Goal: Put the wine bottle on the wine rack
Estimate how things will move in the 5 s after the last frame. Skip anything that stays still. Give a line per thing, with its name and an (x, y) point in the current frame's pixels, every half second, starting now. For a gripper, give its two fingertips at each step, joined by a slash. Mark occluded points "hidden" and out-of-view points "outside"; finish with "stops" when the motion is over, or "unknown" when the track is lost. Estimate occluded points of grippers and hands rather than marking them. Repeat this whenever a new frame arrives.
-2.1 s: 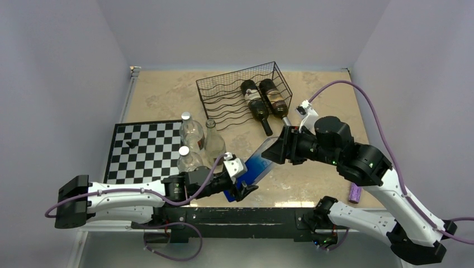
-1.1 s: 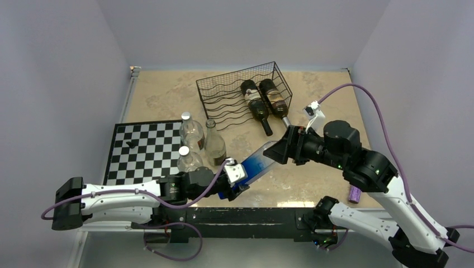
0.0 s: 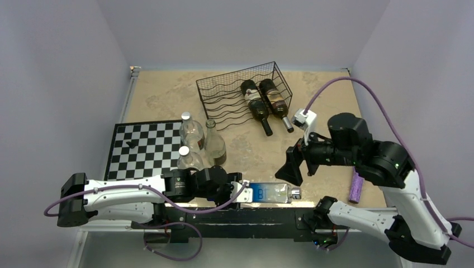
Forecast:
blue glass bottle: (264, 192) (263, 190) (265, 185) (266, 185) (266, 183) (270, 177) (271, 167) (260, 156) (248, 146) (244, 137) (242, 130)
robot's left gripper: (239, 184)/(238, 202) (239, 176)/(238, 193) (241, 166)/(241, 182) (243, 165)/(242, 182) (242, 164)/(241, 181) (253, 157)/(253, 181) (238, 143)/(248, 170) (202, 135)/(219, 160) (190, 136)/(207, 160) stops
robot's right gripper: (275, 173)/(288, 155) (267, 183)/(281, 168) (263, 195)/(274, 184) (266, 196)/(275, 190) (265, 196)/(274, 189) (276, 194)/(288, 188) (278, 188)/(291, 183) (263, 173)/(276, 169) (250, 164)/(263, 160) (246, 152)/(259, 150) (242, 146)/(254, 145)

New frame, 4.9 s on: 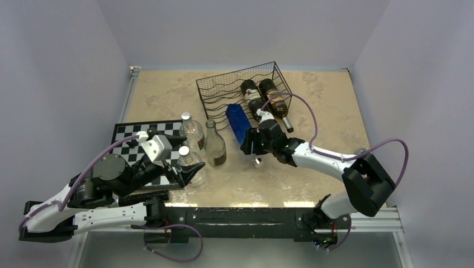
blue glass bottle: (242, 131) (236, 119) (240, 110) (233, 110) stops
clear uncapped wine bottle: (215, 145) (215, 145) (215, 145) (215, 145) (215, 145) (215, 145) (215, 145) (215, 145) (215, 145) (215, 146) (231, 157)
robot's left gripper: (188, 138)/(205, 162) (189, 138)/(206, 162) (185, 135)/(202, 159) (192, 133)/(210, 157) (188, 132)/(206, 156) (179, 134)/(197, 158) (170, 142)/(188, 164) (166, 149)/(184, 168) (164, 151)/(183, 168) (168, 153)/(186, 170) (186, 154)/(202, 173)
robot's right gripper: (242, 147)/(254, 146) (233, 135)/(245, 135) (235, 125)/(246, 126) (230, 125)/(240, 126) (231, 123)/(242, 125) (234, 102)/(251, 102) (228, 133)/(246, 118) (206, 140)/(224, 125) (205, 133)/(217, 124) (207, 134)/(214, 129) (232, 143)/(240, 138)

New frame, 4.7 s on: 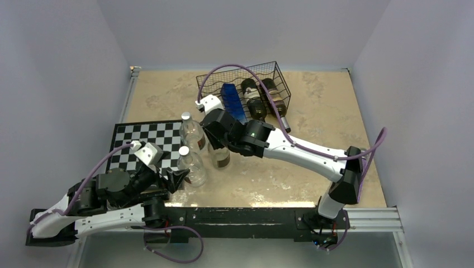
clear uncapped wine bottle: (218, 147) (244, 167) (266, 178) (265, 180) (265, 181) (264, 184) (260, 183) (255, 183) (253, 189) stops
robot's left gripper: (170, 152)/(189, 169) (214, 160)/(227, 182) (242, 169)/(249, 195) (254, 178)/(258, 202) (260, 182)/(265, 203) (267, 188)/(269, 209) (265, 183)/(270, 205) (239, 173)/(244, 194) (242, 170)/(242, 191) (245, 167)/(244, 187) (245, 166)/(245, 186)
robot's right gripper: (213, 136)/(220, 131) (246, 149)/(253, 144) (272, 161)/(278, 155) (269, 164)/(275, 158) (274, 161)/(279, 156) (264, 163)/(269, 157) (269, 165)/(279, 154) (286, 156)/(303, 146) (271, 178)/(288, 166) (271, 203)/(283, 192) (268, 209)/(275, 204)

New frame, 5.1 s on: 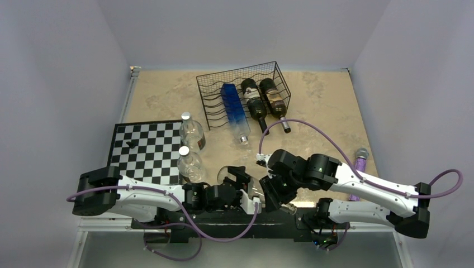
clear uncapped wine bottle: (253, 188) (253, 188) (254, 189) (264, 186) (274, 179) (275, 174) (270, 170) (262, 165) (247, 158) (232, 150) (229, 142)
robot's left gripper: (245, 167)/(244, 187) (245, 168)/(244, 188) (247, 169)/(246, 190) (254, 166)/(254, 188) (257, 170)/(253, 191) (249, 165)/(250, 189) (233, 159)/(241, 185) (215, 151)/(228, 179) (200, 142)/(216, 169) stops
robot's right gripper: (267, 210)/(275, 205) (268, 210)/(275, 205) (270, 209)/(277, 204) (279, 205)/(286, 200) (288, 200)/(296, 195) (290, 191)/(299, 187) (289, 189)/(297, 185) (273, 189)/(281, 186) (255, 183)/(262, 180) (240, 175)/(247, 172) (237, 165)/(245, 163)

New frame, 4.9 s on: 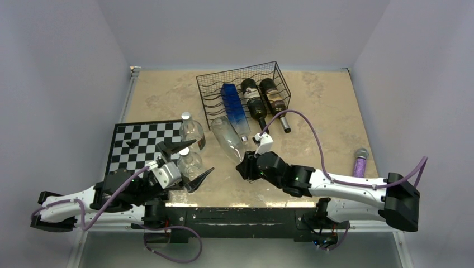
clear uncapped wine bottle: (230, 143) (226, 137) (221, 130) (216, 114) (214, 107) stops
robot's left gripper: (197, 141)/(214, 167) (198, 141)/(214, 167) (197, 141)/(214, 167) (194, 140)/(211, 166) (191, 141)/(208, 165) (181, 139)/(199, 163) (167, 135)/(187, 156) (149, 135)/(168, 150) (147, 145)/(165, 157) (138, 149)/(158, 157) (145, 150)/(165, 158)
robot's right gripper: (237, 166)/(245, 164) (231, 161)/(239, 159) (223, 152)/(230, 151) (216, 136)/(223, 135) (212, 127)/(219, 128) (206, 123)/(219, 125) (208, 114)/(225, 116) (207, 141)/(225, 135) (178, 167)/(197, 155) (183, 158)/(193, 153) (199, 157)/(207, 154)

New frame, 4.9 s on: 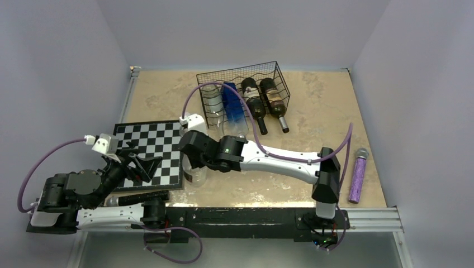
clear bottle with white cap: (193, 167) (207, 168) (217, 173) (222, 178) (222, 178) (221, 181) (219, 186) (216, 191) (212, 183) (217, 183) (222, 183)
robot's left gripper: (141, 149)/(161, 157) (178, 159)/(198, 171) (194, 174)/(213, 186) (195, 178)/(215, 188) (193, 176)/(215, 183) (190, 172)/(212, 179) (183, 169)/(204, 176) (180, 168)/(201, 175) (178, 167)/(198, 174) stops
robot's right gripper: (194, 156)/(201, 153) (220, 161)/(227, 158) (236, 186)/(241, 183) (246, 195)/(250, 193) (249, 192)/(251, 191) (243, 189)/(255, 175) (241, 189)/(248, 173) (237, 195)/(240, 184) (230, 195)/(233, 184) (226, 188)/(229, 182) (231, 189)/(235, 183)

